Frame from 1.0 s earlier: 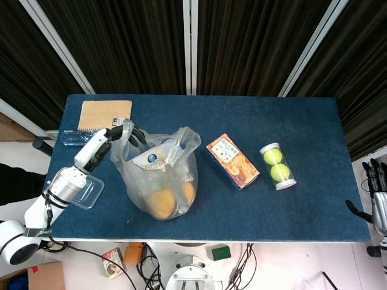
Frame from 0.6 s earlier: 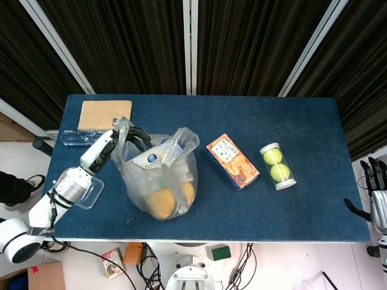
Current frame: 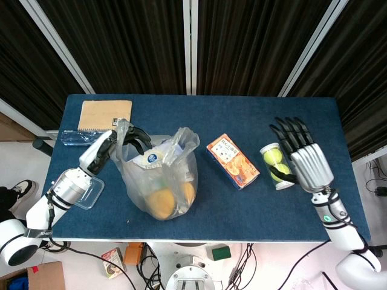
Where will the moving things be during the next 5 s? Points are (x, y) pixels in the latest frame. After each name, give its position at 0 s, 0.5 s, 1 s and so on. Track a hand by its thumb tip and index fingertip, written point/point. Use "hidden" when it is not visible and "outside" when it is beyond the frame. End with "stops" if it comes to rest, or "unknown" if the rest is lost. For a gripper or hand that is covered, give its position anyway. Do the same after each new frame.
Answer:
translucent plastic bag of groceries: (159, 172) (159, 172) (159, 172) (159, 172) (160, 170) (161, 171) (163, 169) (161, 167) (167, 157) (174, 156) (175, 169)
left robot hand: (114, 134)/(151, 147) (112, 130)/(150, 143) (113, 129)/(151, 143) (113, 130)/(154, 143) (126, 129)/(163, 140) (140, 126)/(180, 143) (141, 129)/(183, 144) (120, 120)/(167, 158) (110, 102)/(162, 139) (118, 101)/(168, 136) (132, 106)/(180, 143)
right robot hand: (272, 169)/(270, 126) (197, 159)/(184, 111) (172, 139)/(161, 92) (158, 119)/(150, 72) (154, 115)/(145, 65) (145, 112)/(134, 62) (151, 101)/(143, 50) (180, 101)/(178, 54) (204, 128)/(202, 74) (212, 137)/(214, 82) (209, 139)/(213, 80)

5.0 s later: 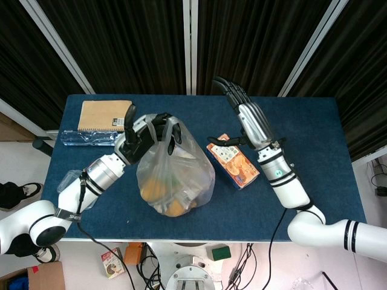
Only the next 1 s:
translucent plastic bag of groceries: (175, 169) (172, 163) (167, 143)
left robot hand: (132, 106)/(180, 143) (120, 97)/(174, 134) (112, 75)/(177, 109)
right robot hand: (209, 139)/(213, 80) (228, 140)/(238, 80) (315, 172)/(340, 125)

